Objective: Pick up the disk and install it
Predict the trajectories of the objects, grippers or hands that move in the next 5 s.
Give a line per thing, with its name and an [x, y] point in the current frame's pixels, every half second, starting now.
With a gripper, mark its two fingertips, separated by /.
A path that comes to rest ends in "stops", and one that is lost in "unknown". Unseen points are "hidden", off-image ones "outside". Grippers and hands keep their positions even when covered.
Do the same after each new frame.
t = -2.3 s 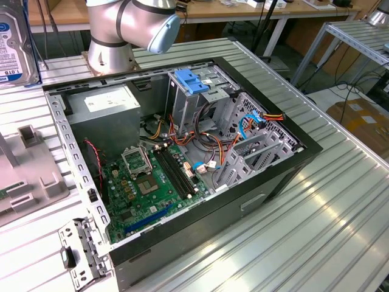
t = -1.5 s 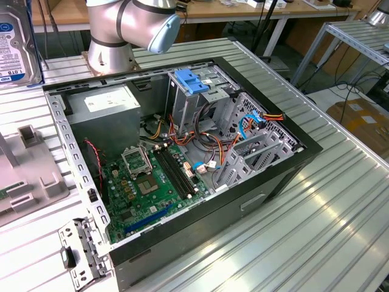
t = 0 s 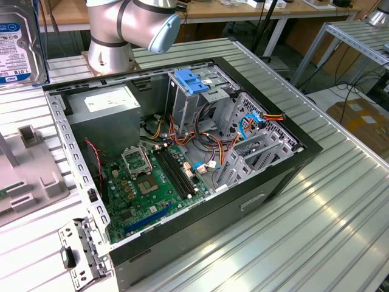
hard disk in blue caddy: [7, 44] [9, 44] [11, 44] [12, 44] [14, 44] [16, 44] [18, 44] [19, 44] [31, 47] [34, 48] [36, 48]
gripper: outside outside outside outside outside outside outside outside [1, 28]/[7, 40] [13, 30]/[19, 42] [14, 30]/[21, 42]

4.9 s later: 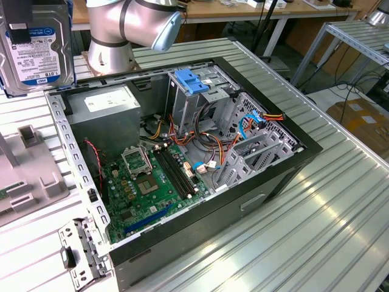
hard disk in blue caddy: [35, 48] [37, 48] [38, 49] [40, 49] [42, 50] [43, 50] [45, 50] [46, 51] [48, 52] [49, 52] [51, 53]
gripper: [14, 30]/[20, 42] [16, 30]/[22, 43] [18, 30]/[24, 43] [20, 31]/[27, 43] [23, 31]/[29, 44] [25, 31]/[31, 44] [27, 32]/[33, 45] [29, 32]/[35, 45] [31, 33]/[37, 46] [32, 34]/[39, 46] [34, 34]/[41, 47]

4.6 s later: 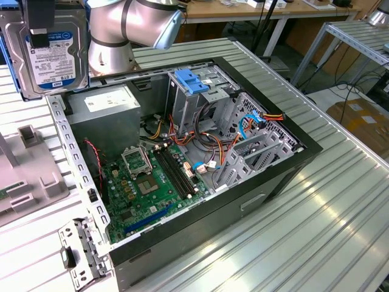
hard disk in blue caddy: [49, 52] [51, 53] [53, 54] [54, 55] [57, 57] [62, 58] [67, 58] [72, 58] [77, 58] [82, 58] [87, 58]
gripper: [33, 34]/[39, 46] [34, 35]/[41, 48] [36, 36]/[43, 49] [38, 37]/[45, 50] [41, 39]/[48, 52] [46, 40]/[53, 53] [51, 40]/[59, 53] [57, 40]/[64, 53] [62, 40]/[69, 53] [67, 40]/[75, 53] [74, 40]/[81, 53]

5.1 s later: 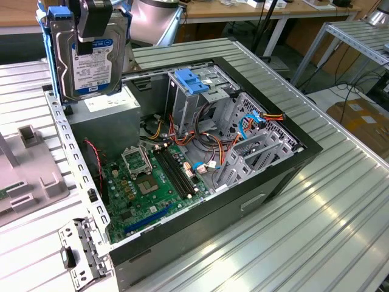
hard disk in blue caddy: [88, 58] [93, 57] [99, 57] [105, 56] [110, 55] [116, 54] [122, 54] [127, 53] [133, 53] [138, 52] [143, 55]
gripper: [75, 40]/[82, 52] [81, 40]/[89, 52] [87, 39]/[95, 52] [93, 39]/[100, 51] [99, 38]/[106, 50] [104, 38]/[112, 50] [112, 37]/[120, 49] [119, 37]/[127, 49] [124, 37]/[132, 48] [129, 38]/[137, 49] [134, 40]/[142, 51]

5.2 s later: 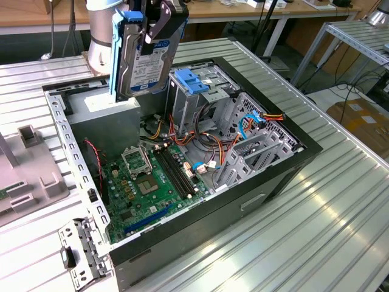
hard disk in blue caddy: [145, 56] [147, 57] [150, 59] [154, 62] [157, 64] [160, 66] [164, 69] [168, 71] [171, 74] [174, 77] [177, 79]
gripper: [135, 40]/[144, 52] [138, 42]/[147, 54] [141, 44]/[149, 55] [145, 46]/[153, 58] [149, 48]/[157, 60] [152, 50]/[161, 62] [156, 52]/[165, 64] [160, 55]/[169, 67] [164, 57]/[173, 70] [168, 60]/[177, 72] [172, 62]/[181, 75]

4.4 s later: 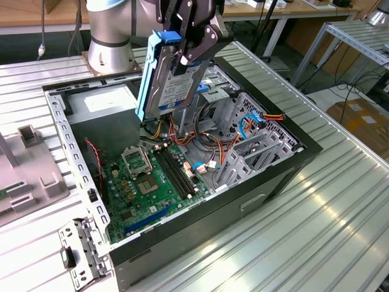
hard disk in blue caddy: [174, 77] [177, 79] [179, 81] [182, 84] [185, 87] [187, 90] [190, 92] [191, 94] [193, 96] [195, 97] [197, 99]
gripper: [167, 59]/[176, 72] [171, 62]/[181, 75] [174, 64]/[183, 77] [176, 66]/[186, 80] [179, 70]/[189, 83] [182, 72]/[192, 86] [184, 75]/[195, 89] [186, 77]/[196, 91] [187, 78]/[198, 92] [189, 79]/[199, 93] [192, 81]/[201, 95]

